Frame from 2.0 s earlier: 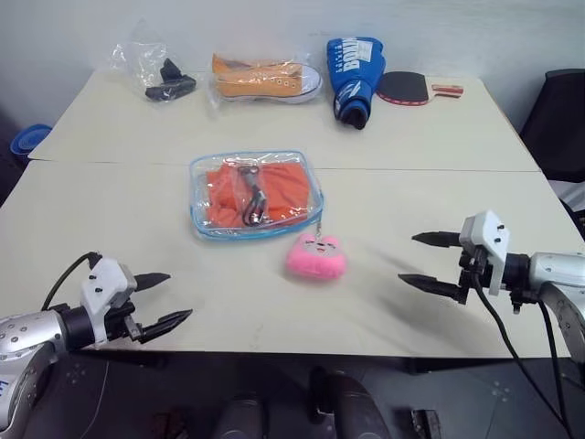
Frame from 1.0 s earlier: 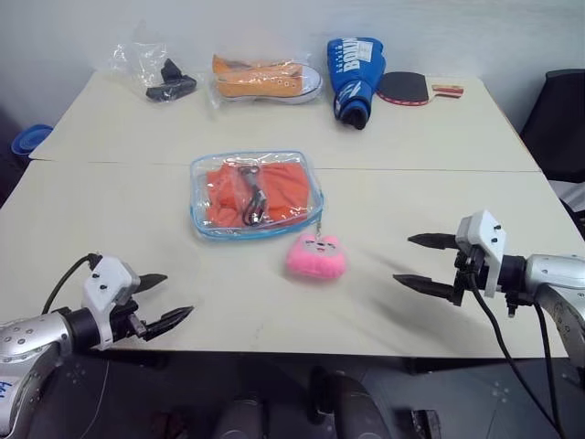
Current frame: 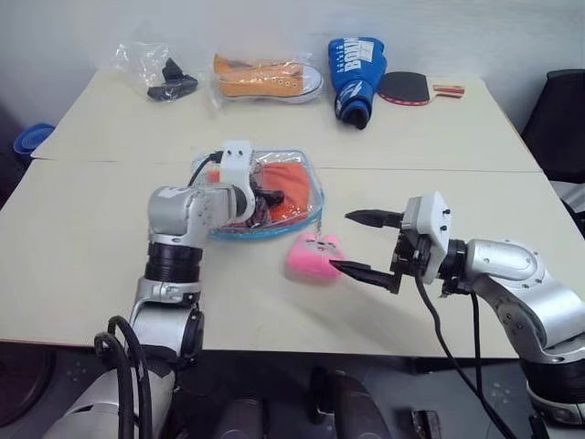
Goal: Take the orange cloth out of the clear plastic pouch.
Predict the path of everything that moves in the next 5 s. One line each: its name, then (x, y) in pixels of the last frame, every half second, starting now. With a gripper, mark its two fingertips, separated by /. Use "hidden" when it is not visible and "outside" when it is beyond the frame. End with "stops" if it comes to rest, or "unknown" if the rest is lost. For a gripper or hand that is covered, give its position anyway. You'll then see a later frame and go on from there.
metal scissors in plastic wrap: (254, 195) (263, 197) (100, 199) (70, 236) (63, 242) (63, 242) (64, 240) (67, 236) (70, 236) (73, 235) (80, 232)
clear plastic pouch with blue trim: (256, 195) (256, 195) (254, 195) (256, 194) (251, 194) (251, 194) (253, 193) (258, 191) (259, 200) (261, 209) (265, 217)
orange cloth: (257, 194) (257, 194) (255, 194) (257, 193) (252, 193) (252, 193) (253, 192) (258, 190) (260, 199) (263, 208) (268, 215)
pink plush keychain: (316, 256) (316, 256) (313, 255) (315, 255) (311, 256) (311, 256) (313, 256) (317, 255) (323, 264) (329, 273) (336, 280)
left gripper: (256, 190)/(284, 196) (259, 198)/(272, 198) (110, 202)/(122, 206) (71, 212)/(80, 222) (48, 183)/(91, 193) (261, 223)/(266, 271) (238, 221)/(240, 249) (210, 222)/(210, 228) (207, 217)/(207, 240) (204, 212)/(204, 251) (229, 193)/(227, 246)
right gripper: (345, 216)/(328, 262) (345, 214)/(327, 260) (328, 211)/(317, 262) (317, 215)/(310, 268) (334, 218)/(324, 267) (342, 222)/(331, 271) (342, 222)/(330, 270) (341, 225)/(329, 273) (345, 232)/(336, 282) (348, 239)/(342, 290) (351, 242)/(347, 295)

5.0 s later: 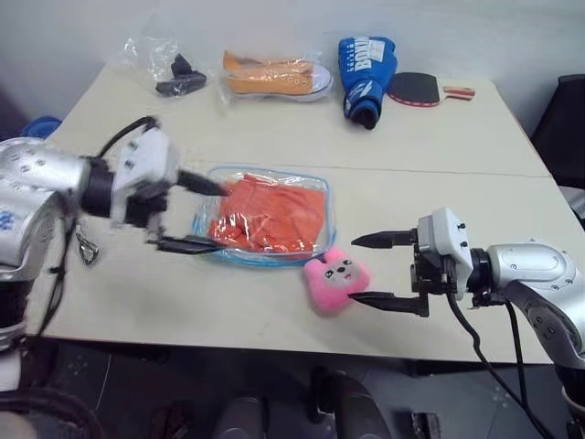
metal scissors in plastic wrap: (80, 232) (75, 235) (70, 238) (72, 236) (72, 236) (72, 236) (70, 237) stops
clear plastic pouch with blue trim: (265, 217) (261, 217) (257, 218) (260, 216) (260, 216) (258, 214) (285, 219) (296, 219) stops
orange cloth: (268, 215) (264, 215) (261, 216) (265, 214) (265, 214) (262, 212) (287, 217) (300, 219) stops
pink plush keychain: (336, 280) (330, 285) (323, 290) (300, 292) (299, 286) (297, 285) (282, 291) (308, 305) stops
left gripper: (229, 193)/(227, 246) (263, 230)/(261, 266) (297, 266)/(295, 286) (289, 279)/(287, 295) (288, 274)/(286, 290) (286, 273)/(285, 289) (239, 272)/(239, 283) (225, 248)/(227, 260) (292, 263)/(284, 300) (293, 276)/(285, 307) (292, 281)/(288, 301)
right gripper: (351, 242)/(347, 295) (354, 238)/(348, 290) (358, 233)/(349, 284) (336, 221)/(328, 266) (315, 233)/(315, 258) (310, 242)/(312, 250) (343, 252)/(345, 256) (349, 255)/(352, 260) (346, 243)/(349, 267) (346, 246)/(349, 264) (347, 249)/(350, 259)

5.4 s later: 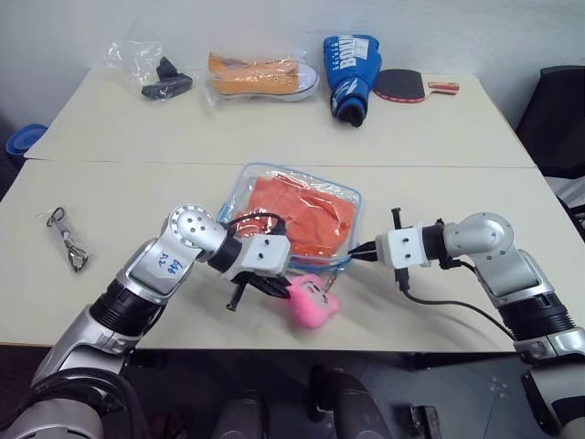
clear plastic pouch with blue trim: (292, 218) (297, 219) (300, 220) (295, 223) (299, 224) (297, 224) (300, 223) (311, 220) (324, 216) (330, 216) (334, 215)
orange cloth: (296, 217) (300, 218) (303, 220) (299, 222) (303, 224) (301, 223) (303, 222) (314, 222) (324, 215) (327, 216) (330, 215)
pink plush keychain: (311, 301) (240, 277) (180, 254) (162, 254) (172, 254) (174, 255) (175, 255) (184, 253) (219, 247) (221, 244) (227, 245)
left gripper: (292, 285)/(290, 296) (215, 265)/(215, 276) (153, 247)/(154, 256) (137, 245)/(144, 270) (158, 217)/(168, 257) (228, 222)/(225, 262) (252, 232)/(250, 255) (265, 229)/(266, 238) (292, 213)/(293, 218) (298, 215)/(300, 219) (303, 214)/(305, 218)
right gripper: (347, 252)/(350, 256) (355, 253)/(357, 257) (361, 253)/(363, 257) (365, 239)/(367, 270) (361, 227)/(356, 276) (348, 233)/(336, 280) (347, 239)/(333, 286) (347, 240)/(334, 287) (332, 252)/(323, 274) (335, 228)/(320, 260) (333, 223)/(316, 250)

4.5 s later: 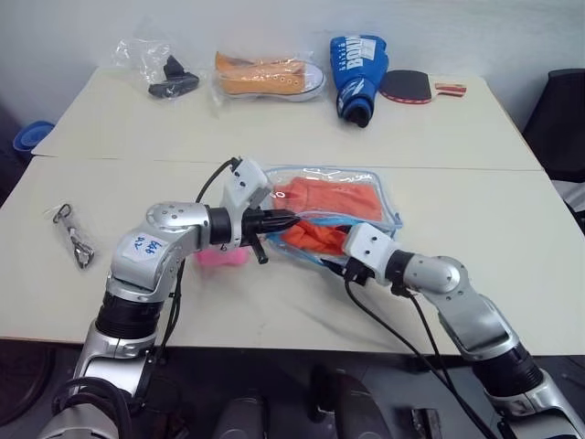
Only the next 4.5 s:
clear plastic pouch with blue trim: (330, 216) (334, 215) (337, 215) (338, 213) (342, 208) (354, 199) (349, 210) (348, 216) (347, 221) (345, 226)
orange cloth: (327, 216) (330, 215) (332, 215) (333, 216) (333, 225) (333, 233) (334, 249) (436, 163) (463, 181) (469, 225)
pink plush keychain: (221, 244) (227, 245) (232, 245) (235, 245) (242, 243) (259, 239) (263, 233) (264, 247) (260, 250) (254, 250)
left gripper: (298, 215)/(300, 219) (303, 214)/(305, 218) (309, 212)/(311, 216) (309, 211)/(311, 215) (316, 204)/(317, 208) (332, 195)/(333, 199) (303, 201)/(304, 205) (303, 227)/(304, 232) (293, 228)/(299, 246) (280, 223)/(294, 258)
right gripper: (335, 228)/(320, 260) (333, 223)/(316, 250) (331, 218)/(312, 240) (324, 225)/(318, 230) (331, 233)/(327, 239) (331, 246)/(330, 252) (356, 250)/(356, 257) (458, 164)/(455, 171) (483, 181)/(476, 194) (489, 225)/(477, 243)

